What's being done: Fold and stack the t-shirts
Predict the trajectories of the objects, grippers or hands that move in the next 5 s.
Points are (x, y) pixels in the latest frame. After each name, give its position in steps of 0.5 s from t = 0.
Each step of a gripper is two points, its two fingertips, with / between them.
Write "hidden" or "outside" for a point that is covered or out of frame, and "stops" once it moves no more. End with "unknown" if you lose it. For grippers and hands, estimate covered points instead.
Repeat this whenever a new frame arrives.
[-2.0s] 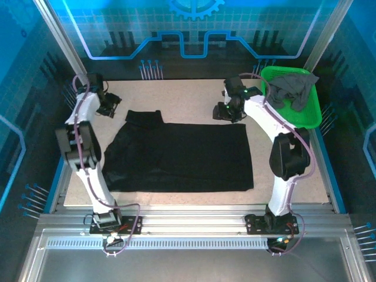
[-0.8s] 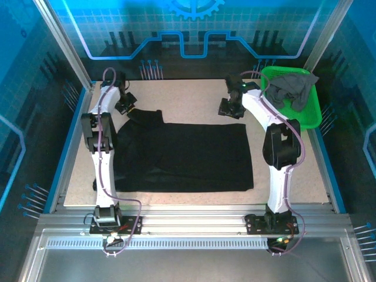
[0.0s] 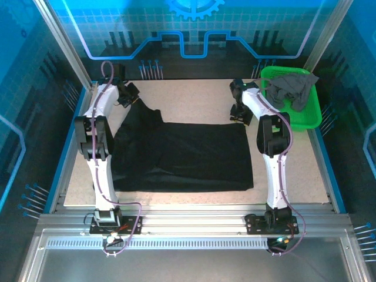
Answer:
black t-shirt: (175, 153) (175, 158) (175, 162) (175, 167) stops
robot's left gripper: (136, 99)/(136, 99) (136, 99)/(136, 99) (129, 111)/(129, 111) (113, 159)/(113, 159) (109, 173)/(110, 173) (109, 185)/(112, 179) (113, 157)/(116, 152) (106, 160)/(107, 158) (117, 147)/(119, 143) (122, 156)/(124, 152) (132, 155)/(134, 152)
robot's right gripper: (237, 122)/(244, 125) (239, 124)/(239, 124) (239, 121)/(239, 121) (246, 149)/(246, 149) (246, 154)/(246, 154) (245, 160)/(251, 162) (239, 154)/(240, 154) (245, 161)/(248, 162) (246, 159)/(250, 161) (250, 163)/(253, 163) (231, 158)/(234, 159)

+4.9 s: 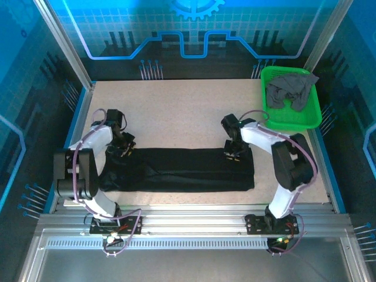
black t-shirt: (176, 170) (176, 160) (176, 149) (176, 145) (176, 145) (176, 145) (176, 145) (176, 146) (175, 148) stops
robot's left gripper: (130, 152)/(132, 149) (136, 138)/(138, 134) (137, 128)/(144, 122) (148, 139)/(152, 137) (150, 142)/(150, 142) (141, 150)/(150, 142) (145, 144)/(149, 134) (147, 149)/(147, 149) (154, 166)/(155, 161) (133, 154)/(134, 151) (120, 149)/(122, 145)
robot's right gripper: (232, 158)/(235, 159) (227, 136)/(230, 138) (216, 118)/(224, 120) (208, 126)/(216, 128) (210, 129)/(218, 131) (212, 134)/(219, 136) (211, 134)/(219, 136) (212, 134)/(219, 136) (212, 134)/(219, 136) (212, 140)/(216, 142) (215, 140)/(218, 141)

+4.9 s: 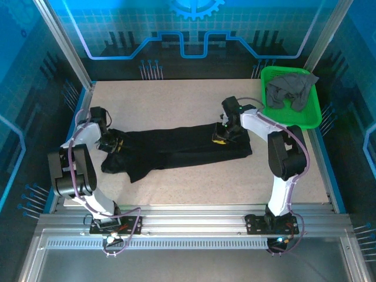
robot's left gripper: (119, 148)/(121, 145) (128, 173)/(132, 166) (130, 186)/(134, 180) (133, 181)/(134, 181) (138, 177)/(138, 177) (127, 162)/(133, 153) (116, 153)/(120, 148) (119, 157)/(123, 153) (122, 154)/(123, 154) (118, 148)/(118, 148) (116, 137)/(116, 137)
robot's right gripper: (215, 141)/(217, 142) (215, 142)/(219, 143) (215, 140)/(219, 141) (215, 140)/(220, 141) (215, 139)/(220, 141) (204, 124)/(210, 126) (203, 122)/(208, 125) (203, 123)/(209, 126) stops

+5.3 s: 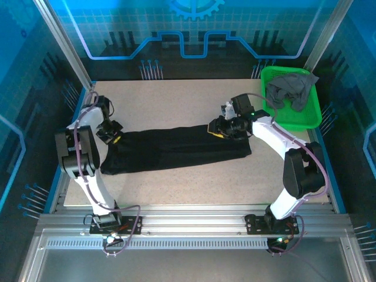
black t-shirt: (176, 148) (174, 147) (174, 144) (188, 140) (204, 139) (204, 138) (204, 137) (204, 137) (203, 137) (201, 125) (200, 118)
robot's left gripper: (116, 140)/(116, 140) (108, 139)/(114, 134) (134, 152)/(137, 149) (158, 121)/(161, 118) (195, 99)/(198, 94) (181, 106)/(185, 100) (184, 193)/(192, 188) (191, 195)/(192, 194) (187, 198)/(187, 198) (184, 143)/(184, 143) (184, 117)/(184, 117)
robot's right gripper: (208, 131)/(213, 133) (220, 133)/(225, 135) (224, 133)/(229, 133) (231, 162)/(236, 162) (210, 173)/(215, 176) (230, 168)/(239, 173) (230, 184)/(239, 187) (233, 188)/(234, 188) (230, 192)/(230, 192) (224, 147)/(224, 147) (218, 116)/(218, 116)

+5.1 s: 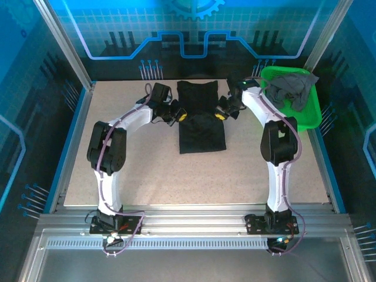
black t-shirt: (200, 118) (200, 118) (200, 118) (199, 118) (196, 131) (193, 147) (192, 138) (192, 135) (192, 133) (168, 124) (128, 106)
robot's left gripper: (185, 116)/(185, 116) (178, 123)/(182, 118) (179, 154)/(184, 147) (186, 147)/(186, 147) (180, 162)/(181, 162) (173, 168)/(173, 167) (171, 127)/(171, 126) (172, 125)/(176, 118) (195, 160)/(200, 147) (187, 142)/(187, 142) (134, 120)/(134, 119)
robot's right gripper: (218, 117)/(218, 117) (217, 112)/(228, 119) (220, 146)/(230, 152) (218, 145)/(219, 146) (218, 157)/(218, 157) (221, 166)/(221, 166) (212, 128)/(213, 128) (214, 114)/(224, 120) (222, 132)/(231, 140) (224, 132)/(233, 139) (219, 131)/(227, 137)

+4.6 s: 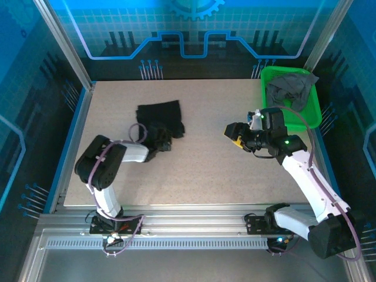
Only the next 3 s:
black t-shirt: (160, 121) (120, 103) (117, 99) stops
robot's left gripper: (170, 136)/(170, 135) (126, 114)/(126, 113) (119, 116)/(123, 103) (122, 125)/(132, 109) (99, 157)/(120, 148) (108, 146)/(128, 140) (117, 135)/(136, 132)
robot's right gripper: (224, 133)/(232, 140) (217, 129)/(225, 135) (214, 126)/(222, 132) (218, 105)/(234, 114) (242, 143)/(265, 144) (246, 132)/(267, 131) (245, 136)/(265, 134)

